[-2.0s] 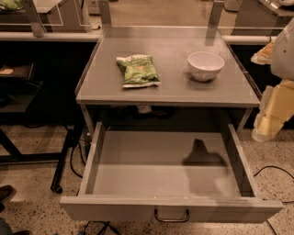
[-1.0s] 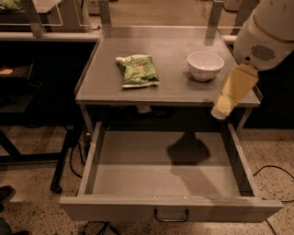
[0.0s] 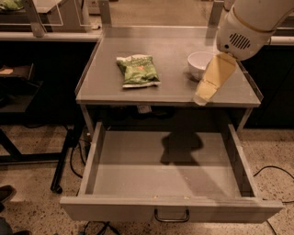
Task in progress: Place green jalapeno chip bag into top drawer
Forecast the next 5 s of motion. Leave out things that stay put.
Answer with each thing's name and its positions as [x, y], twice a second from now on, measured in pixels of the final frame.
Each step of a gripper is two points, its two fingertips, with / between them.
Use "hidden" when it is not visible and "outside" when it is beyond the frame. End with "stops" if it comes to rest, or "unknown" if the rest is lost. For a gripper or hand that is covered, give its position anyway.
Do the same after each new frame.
robot gripper with yellow fingers: [199, 101]/[223, 44] [175, 89]/[205, 42] [159, 81]/[193, 40] [146, 78]/[183, 40] [133, 76]/[174, 41] [129, 77]/[169, 43] [127, 75]/[166, 45] [127, 75]/[166, 48] [128, 75]/[166, 52] [125, 78]/[163, 54] [122, 80]/[159, 57]

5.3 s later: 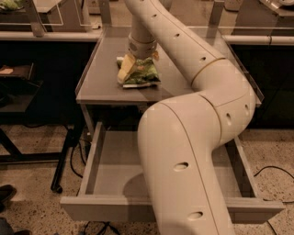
green jalapeno chip bag: [138, 71] [139, 71] [139, 70] [140, 69] [140, 67] [146, 63] [150, 56] [151, 59] [152, 62] [154, 65] [155, 68]
robot gripper with yellow fingers: [120, 81]/[157, 59] [124, 80]/[154, 61] [127, 79]/[151, 63] [131, 77]/[149, 64] [135, 74]/[147, 65] [141, 69]/[151, 60] [145, 63]/[153, 55] [146, 66]/[153, 57] [147, 70]/[155, 61] [149, 74]/[157, 64] [150, 76]/[158, 66]

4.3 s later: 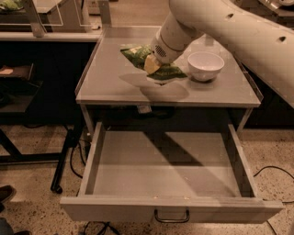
green jalapeno chip bag: [154, 65] [155, 67] [156, 69] [158, 78] [165, 103] [165, 118] [161, 127] [155, 143] [146, 162] stops
robot gripper with yellow fingers: [149, 73]/[156, 63] [150, 75]/[157, 66] [151, 78]/[158, 68] [153, 86]/[160, 76] [158, 112]/[166, 101] [158, 128]/[167, 117] [155, 137]/[163, 126] [149, 152]/[157, 141] [140, 171]/[148, 161] stops

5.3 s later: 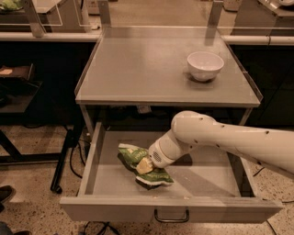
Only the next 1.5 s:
robot gripper with yellow fingers: [140, 172]/[148, 162] [135, 176]/[150, 159] [129, 179]/[152, 156] [126, 181]/[153, 154]

